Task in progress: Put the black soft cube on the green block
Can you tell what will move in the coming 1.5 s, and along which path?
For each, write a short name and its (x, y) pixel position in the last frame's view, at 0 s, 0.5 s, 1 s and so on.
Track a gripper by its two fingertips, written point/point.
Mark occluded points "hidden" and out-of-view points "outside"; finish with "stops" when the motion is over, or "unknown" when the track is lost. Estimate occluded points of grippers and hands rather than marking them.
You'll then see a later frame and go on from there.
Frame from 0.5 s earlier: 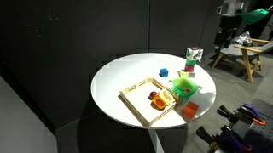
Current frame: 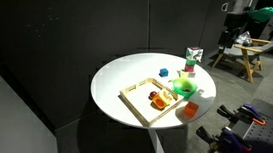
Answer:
gripper: (229, 49)/(221, 54) (233, 45)/(225, 50) (238, 41)/(230, 46) (238, 41)/(230, 46)

